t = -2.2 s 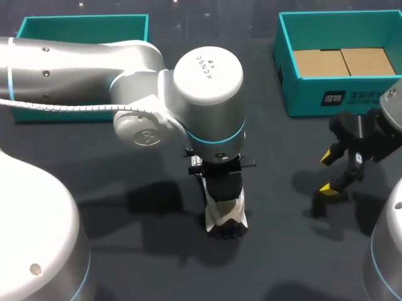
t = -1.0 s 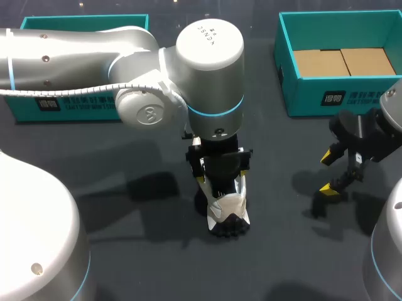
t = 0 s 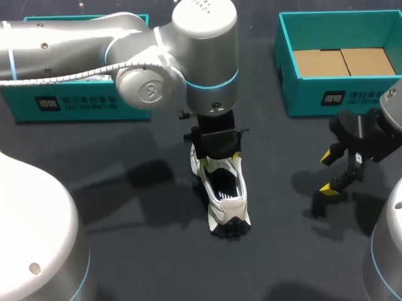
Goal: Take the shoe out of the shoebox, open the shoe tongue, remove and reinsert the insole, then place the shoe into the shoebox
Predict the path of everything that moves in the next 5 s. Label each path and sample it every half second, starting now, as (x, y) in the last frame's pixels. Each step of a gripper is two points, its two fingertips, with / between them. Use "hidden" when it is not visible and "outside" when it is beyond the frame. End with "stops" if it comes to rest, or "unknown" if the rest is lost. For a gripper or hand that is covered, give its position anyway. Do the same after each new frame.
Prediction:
robot's left gripper: (230, 157)/(207, 162) (224, 140)/(209, 144) (219, 137)/(208, 140) (224, 171)/(217, 173) (224, 170)/(216, 172) (229, 171)/(220, 173) (218, 153)/(197, 166) (223, 158)/(196, 183) (222, 164)/(210, 195) (228, 185)/(229, 219) (228, 196)/(234, 229)

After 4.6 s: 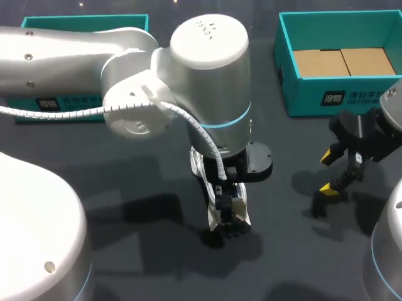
beige and white sneaker: (220, 183) (220, 183) (220, 183) (220, 183) (220, 183) (223, 170) (219, 136) (192, 88) (149, 45) (116, 18) (96, 11)
robot's left gripper: (228, 188)/(230, 223) (229, 198)/(236, 232) (233, 207)/(242, 239) (231, 210)/(239, 239) (231, 216)/(234, 231) (233, 216)/(234, 223) (223, 178)/(224, 184) (196, 116)/(196, 121) (145, 61)/(144, 65) (90, 40)/(89, 44) (66, 24)/(65, 28)

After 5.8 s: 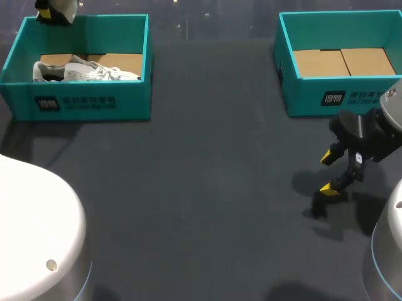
beige and white sneaker: (64, 1) (67, 3) (69, 4) (72, 7) (76, 15) (80, 23) (84, 30) (88, 39) (92, 47) (93, 51) (93, 54)
robot's left gripper: (48, 13)/(46, 17) (29, 7)/(24, 10) (26, 9)/(20, 10) (23, 9)/(17, 10) (30, 24)/(24, 23) (30, 27)/(24, 27) (36, 33)/(31, 33) (42, 41)/(36, 40) (47, 48)/(42, 47) (51, 52)/(45, 51) (51, 57)/(45, 56)

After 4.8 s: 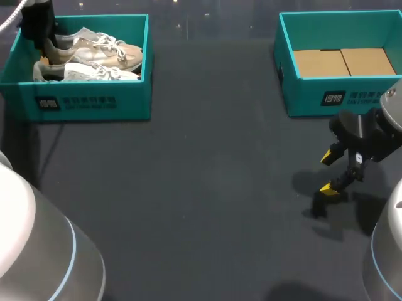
white sneaker with navy logo: (87, 80) (87, 80) (87, 80) (87, 80) (87, 80) (87, 80) (87, 80) (87, 80) (87, 80) (86, 78) (82, 73)
robot's left gripper: (51, 57)/(45, 56) (58, 54)/(41, 53) (62, 36)/(35, 37) (53, 32)/(23, 32) (49, 48)/(18, 47) (47, 63)/(21, 62) (50, 77)/(23, 75) (53, 84)/(27, 82) (47, 87)/(34, 86) (41, 86)/(34, 85) (35, 82)/(28, 81)

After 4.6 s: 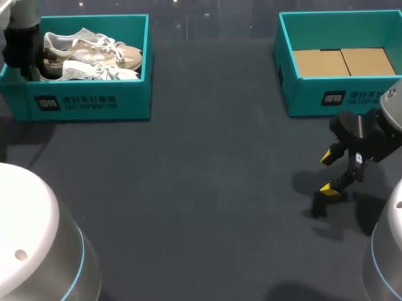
white sneaker with navy logo: (86, 78) (81, 71) (69, 49) (66, 32) (70, 18) (92, 22) (137, 76) (171, 126) (194, 155) (215, 179) (220, 178)
robot's left gripper: (39, 84)/(32, 83) (35, 80)/(29, 79) (22, 55)/(16, 54) (16, 35)/(9, 34) (10, 15)/(3, 14) (37, 28)/(30, 26) (80, 83)/(72, 81) (111, 128)/(104, 126) (135, 160)/(129, 158) (153, 174)/(146, 172) (163, 176)/(156, 174)

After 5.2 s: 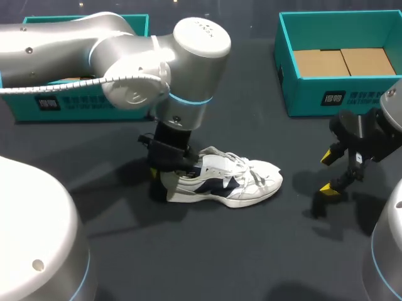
robot's left gripper: (163, 178)/(156, 176) (165, 181)/(155, 178) (174, 168)/(139, 162) (144, 142)/(105, 145) (129, 135)/(92, 147) (128, 137)/(97, 156) (125, 145)/(102, 168) (125, 158)/(111, 183) (124, 162)/(115, 186) (125, 158)/(118, 181) (136, 163)/(132, 189)

